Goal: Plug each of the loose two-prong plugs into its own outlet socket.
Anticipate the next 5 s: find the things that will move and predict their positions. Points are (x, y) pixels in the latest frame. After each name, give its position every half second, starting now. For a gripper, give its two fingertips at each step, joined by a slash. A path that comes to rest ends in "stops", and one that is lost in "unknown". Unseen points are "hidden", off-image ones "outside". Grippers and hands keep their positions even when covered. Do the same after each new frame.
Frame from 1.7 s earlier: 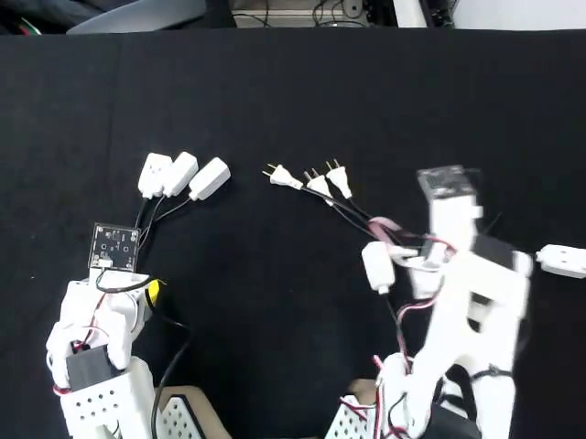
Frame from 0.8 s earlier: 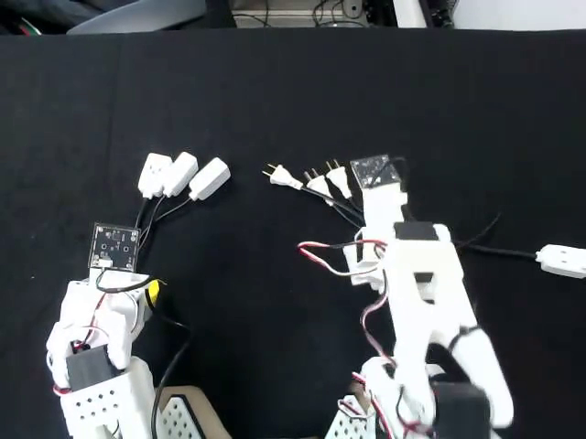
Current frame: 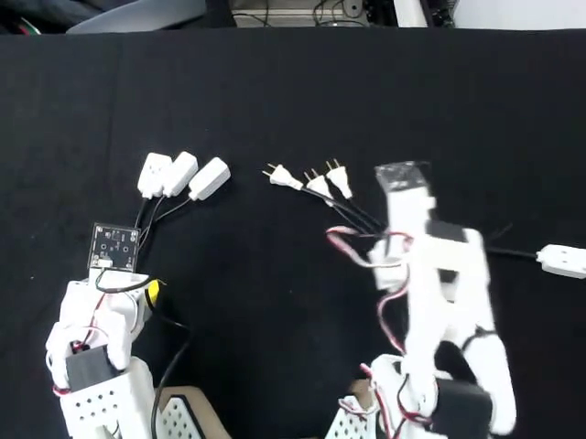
white outlet socket with black cord: (385, 264) (463, 258) hidden (510, 257) stops
right gripper: (407, 258)/(412, 244) (486, 255)/(492, 240) (509, 244)/(528, 230) (379, 192)/(413, 189) (297, 186)/(323, 172) (288, 187)/(311, 171) (295, 187)/(315, 168) (298, 185)/(318, 166) (294, 181)/(314, 163) (286, 185)/(307, 165) (294, 186)/(315, 165)

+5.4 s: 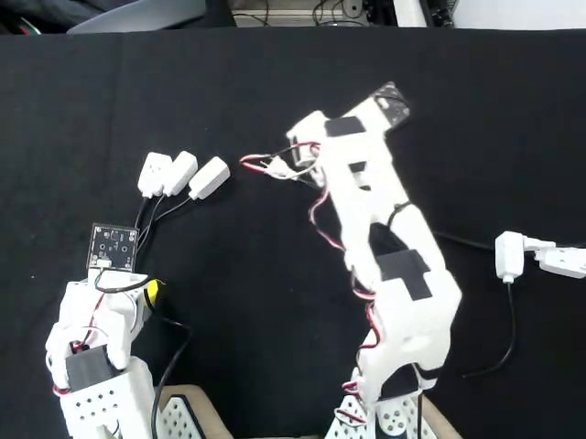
white two-prong plug with black cord: (281, 169) (282, 167) (283, 185) (291, 210) (297, 225) hidden (296, 225) (295, 226) (295, 228) (295, 230) (292, 239)
right gripper: (309, 181)/(328, 162) (306, 182)/(317, 169) (315, 189)/(319, 178) (311, 195)/(318, 192) (287, 206)/(302, 204) (268, 216)/(292, 211) (282, 216)/(309, 215) (283, 222)/(309, 220) (283, 227)/(309, 227) (283, 231)/(309, 231) (281, 241)/(306, 236)

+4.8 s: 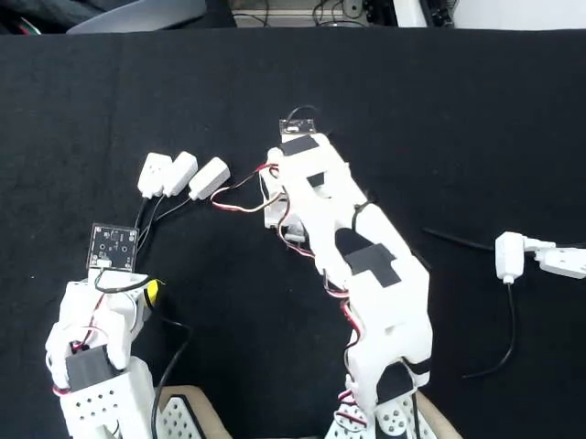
white two-prong plug with black cord: (296, 230) (293, 244) (298, 244) (297, 246) (297, 249) (297, 251) (298, 252) (298, 252) (298, 252) (274, 243) (250, 234)
left gripper: (159, 282)/(152, 278) (159, 282)/(152, 278) (159, 282)/(152, 278) (159, 282)/(152, 278) (159, 282)/(152, 278) (159, 282)/(152, 278) (159, 282)/(152, 278) (159, 282)/(152, 278) (159, 282)/(152, 278) (166, 282)/(158, 278) (172, 282)/(163, 278)
right gripper: (284, 231)/(309, 231) (287, 239)/(312, 232) (294, 233)/(319, 227) (288, 243)/(313, 236) (285, 251)/(309, 242) (287, 254)/(307, 245) (287, 254)/(307, 246) (288, 255)/(306, 247) (288, 255)/(306, 247) (264, 247)/(283, 238) (241, 240)/(259, 230)

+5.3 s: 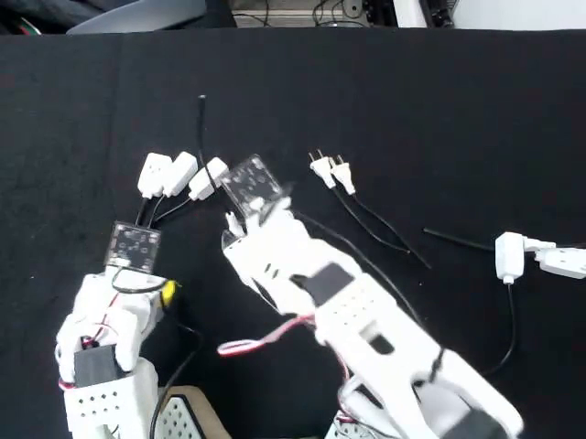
white two-prong plug with black cord: (236, 229) (238, 224) (241, 234) (247, 239) (260, 240) (274, 241) hidden hidden hidden hidden hidden
white outlet socket with black cord: (209, 178) (209, 178) (209, 178) (209, 178) (209, 178) (209, 178) (209, 178) (209, 178) (214, 185) (221, 192) (227, 200)
left gripper: (176, 283)/(167, 278) (226, 280)/(188, 257) (241, 259)/(177, 234) (231, 250)/(160, 230) (219, 244)/(148, 229) (207, 239)/(136, 229) (191, 204)/(133, 198) (174, 170)/(131, 167) (186, 172)/(149, 166) (205, 183)/(172, 172) (224, 194)/(195, 178)
right gripper: (226, 235)/(245, 225) (226, 228)/(247, 221) (229, 238)/(250, 231) (236, 242)/(257, 234) (250, 244)/(269, 235) (265, 247)/(282, 237) (288, 240)/(304, 231) (311, 233)/(325, 224) (316, 231)/(330, 223) stops

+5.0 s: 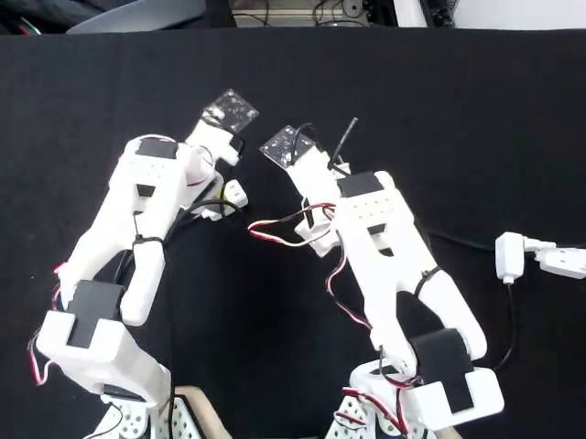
white outlet socket with black cord: (227, 200) hidden hidden hidden (228, 203) (228, 202) hidden (226, 272) stops
left gripper: (224, 194)/(195, 178) (229, 218)/(202, 199) (233, 236)/(208, 214) (234, 225)/(211, 203) (236, 215)/(214, 192) (236, 211)/(219, 193) (240, 245)/(230, 235) (253, 297)/(245, 289) (198, 288)/(190, 283) (152, 282)/(146, 278) (150, 287)/(144, 283)
right gripper: (316, 230)/(330, 221) (316, 230)/(330, 221) (317, 229)/(331, 221) (321, 227)/(335, 219) (324, 225)/(338, 216) (325, 224)/(339, 216) (325, 224)/(339, 216) (331, 222)/(344, 214) (300, 241)/(314, 232) (251, 270)/(264, 259) (236, 268)/(248, 257)

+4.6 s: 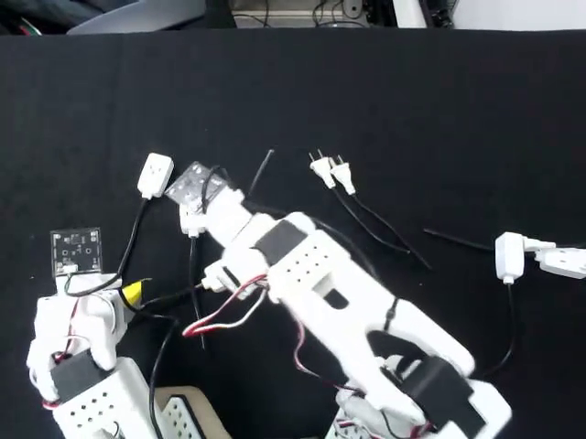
white two-prong plug with black cord: hidden hidden hidden hidden hidden hidden hidden hidden (400, 276) (447, 294) hidden
white outlet socket with black cord: (226, 272) (226, 272) (226, 272) (227, 274) (231, 275) (233, 282) (246, 286) (309, 277) (378, 281) (456, 294) (504, 294)
white outlet socket with black cord: (192, 212) (192, 212) (192, 212) (192, 212) (193, 213) (194, 214) (195, 213) (201, 209) stops
left gripper: (144, 281)/(137, 277) (152, 289)/(146, 284) (152, 289)/(146, 284) (152, 289)/(146, 284) (152, 289)/(146, 284) (152, 289)/(146, 284) (153, 290)/(146, 285) (156, 293)/(149, 288) stops
right gripper: (241, 276)/(253, 265) (234, 266)/(246, 255) (240, 262)/(253, 252) (235, 264)/(248, 254) (236, 267)/(249, 256) (237, 274)/(250, 264) (251, 278)/(265, 271) (323, 264)/(334, 270) (398, 268)/(406, 283) (477, 285)/(483, 302) (525, 285)/(528, 302)

